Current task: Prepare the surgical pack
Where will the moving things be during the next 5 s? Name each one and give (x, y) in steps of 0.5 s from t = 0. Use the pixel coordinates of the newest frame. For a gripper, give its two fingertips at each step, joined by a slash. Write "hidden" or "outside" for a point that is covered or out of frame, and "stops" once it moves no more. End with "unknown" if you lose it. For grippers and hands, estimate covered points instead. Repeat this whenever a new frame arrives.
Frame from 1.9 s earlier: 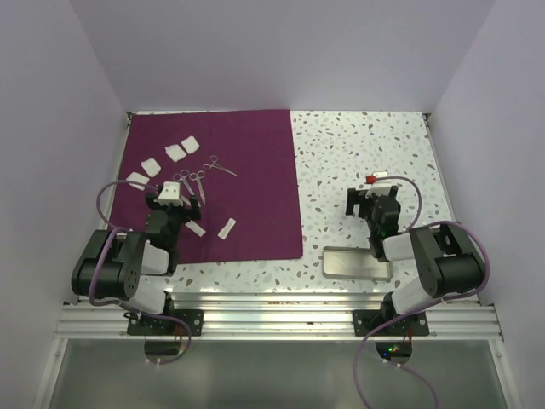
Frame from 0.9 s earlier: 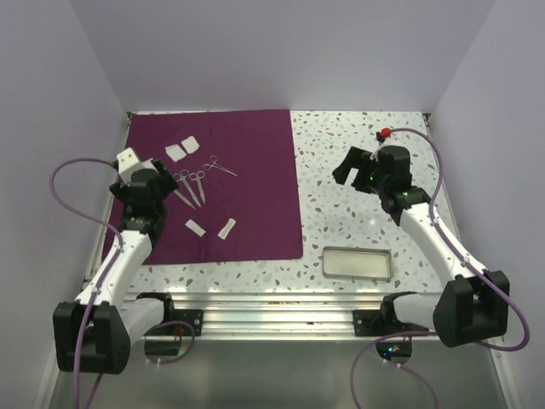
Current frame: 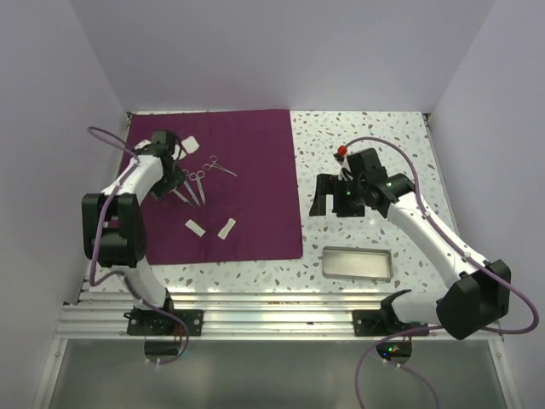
long steel scissors: (178, 194) (178, 194) (178, 194) (178, 194) (178, 194) (177, 195) (172, 199) (212, 215) (244, 241) (243, 255) (241, 260)
robot's left gripper: (162, 198)/(177, 187) (170, 194)/(180, 186) (173, 195)/(180, 190) (173, 195)/(179, 192) (175, 195)/(179, 192) (177, 193)/(178, 192) (169, 197)/(170, 197) (213, 214)/(214, 214) (244, 236)/(245, 236) (245, 239)/(245, 239) (233, 259)/(245, 261)
robot's right gripper: (311, 213)/(337, 214) (313, 218)/(338, 217) (313, 218)/(339, 218) (313, 220)/(339, 220) (313, 221)/(339, 220) (313, 221)/(339, 220) (309, 221)/(334, 221) (275, 211)/(294, 214) (251, 221)/(269, 225) (257, 225)/(275, 229) (290, 231)/(310, 236)

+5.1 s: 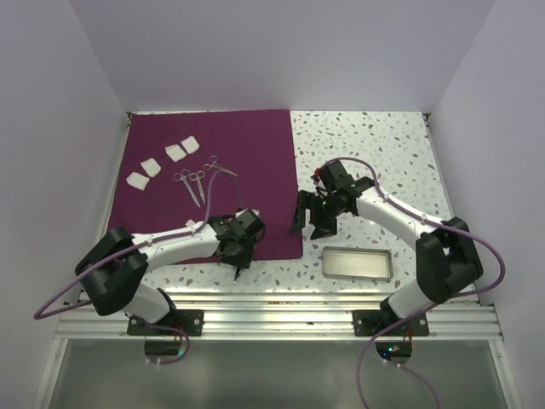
long steel scissors: (241, 260) (243, 259) (248, 257) (260, 242) (263, 240) (291, 237) (343, 236) (357, 259) (358, 263) stops
robot's left gripper: (234, 262)/(246, 265) (240, 264)/(246, 266) (246, 261)/(246, 261) (258, 249)/(258, 249) (260, 249)/(260, 249) (238, 225)/(258, 229) (218, 205)/(239, 206) (219, 206)/(239, 208) (219, 206)/(239, 208) (213, 204)/(233, 205) (183, 179)/(194, 176)
robot's right gripper: (291, 232)/(310, 237) (291, 232)/(311, 237) (282, 233)/(301, 238) (266, 228)/(283, 236) (263, 230)/(269, 233) (289, 226)/(289, 226) (364, 232)/(364, 232) (370, 255)/(370, 255) (369, 254)/(372, 262) (377, 249)/(386, 260) (355, 234)/(367, 239)

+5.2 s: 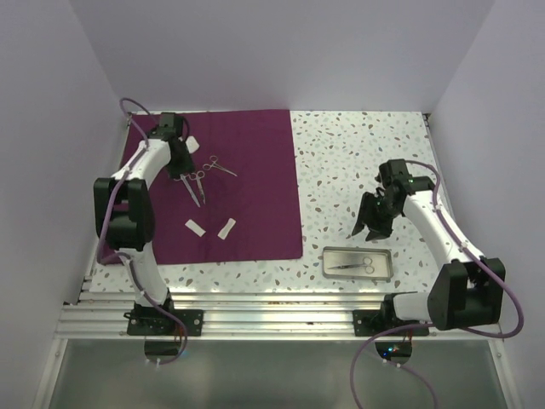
long steel scissors: (187, 186) (187, 186) (187, 187) (188, 193) (190, 198) (190, 199) (190, 198) (190, 198) (195, 203) stops
robot's left gripper: (181, 177)/(190, 174) (184, 189)/(193, 186) (188, 187)/(188, 187) (184, 189)/(184, 189) (180, 200)/(191, 196) (186, 203)/(192, 201) (189, 202)/(189, 202) (190, 199)/(190, 199) (192, 206)/(192, 206) (182, 210)/(199, 204) (189, 192)/(193, 190)
robot's right gripper: (354, 234)/(366, 238) (352, 230)/(364, 235) (350, 229)/(362, 233) (321, 216)/(333, 219) (291, 208)/(302, 211) (298, 214)/(310, 217) (298, 215)/(310, 218) (293, 215)/(305, 217) (260, 210)/(271, 214) (238, 199)/(251, 204) (254, 207)/(269, 211)

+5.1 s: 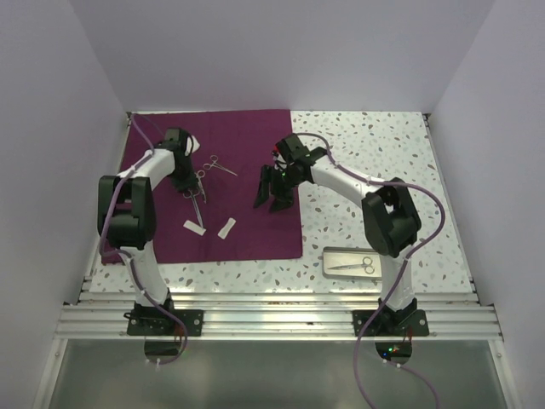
robot's left gripper: (189, 192)/(193, 191) (188, 192)/(194, 191) (190, 190)/(190, 190) (192, 188)/(192, 188) (190, 199)/(198, 197) (198, 204)/(206, 201) (199, 211)/(206, 209) (201, 215)/(203, 214) stops
robot's right gripper: (255, 206)/(270, 211) (257, 207)/(271, 211) (257, 207)/(271, 210) (223, 203)/(237, 205) (210, 205)/(221, 207) (242, 193)/(253, 195) (253, 196)/(264, 199) (252, 197)/(263, 199) (222, 197)/(233, 199) (202, 196)/(212, 199) (198, 204)/(205, 207)

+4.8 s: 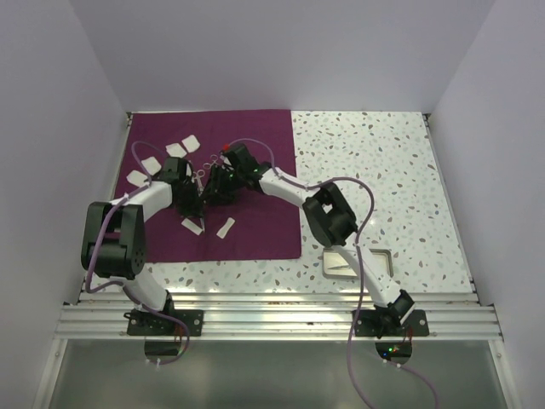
long steel scissors: (200, 209) (200, 209) (199, 209) (201, 209) (223, 210) (320, 196) (357, 257) (359, 260) (360, 265) stops
robot's left gripper: (202, 214)/(202, 214) (202, 215)/(203, 215) (201, 215)/(202, 215) (199, 215)/(206, 212) (188, 206)/(210, 200) (175, 206)/(198, 197) (164, 206)/(187, 195) (164, 205)/(187, 195) (171, 204)/(193, 195) (188, 177)/(198, 174) (196, 184)/(206, 182)
robot's right gripper: (200, 201)/(208, 204) (196, 204)/(202, 207) (197, 207)/(197, 207) (199, 206)/(199, 206) (220, 208)/(220, 208) (327, 193)/(327, 193) (360, 258)/(360, 258) (364, 259)/(364, 259) (365, 248)/(367, 261) (343, 199)/(355, 207) (338, 206)/(352, 211)

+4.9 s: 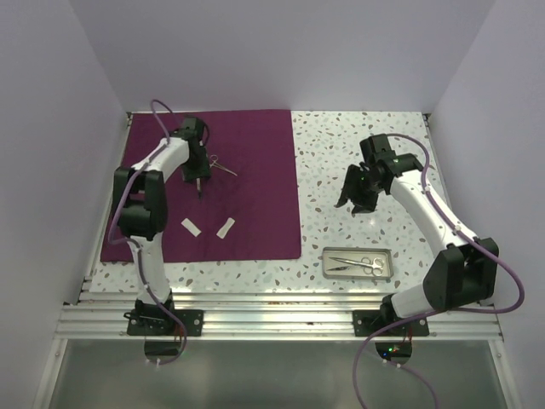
thin steel forceps: (218, 166) (218, 166) (218, 166) (218, 166) (218, 166) (218, 166) (218, 166) (219, 166) (223, 166) (228, 170) (233, 181)
robot's left gripper: (195, 183)/(206, 181) (198, 185)/(206, 183) (201, 184)/(202, 184) (203, 186)/(203, 186) (200, 186)/(212, 183) (218, 169)/(229, 164) (223, 172)/(232, 168) (224, 173)/(230, 170) (226, 171)/(226, 171) (233, 180)/(233, 180) (234, 189)/(234, 189)
robot's right gripper: (339, 206)/(352, 211) (337, 209)/(351, 214) (331, 207)/(344, 211) (292, 196)/(304, 198) (259, 182)/(271, 185) (270, 187)/(283, 189) (303, 188)/(316, 192) (305, 192)/(317, 195) (305, 192)/(317, 195) (281, 188)/(292, 191) (252, 181)/(261, 188)

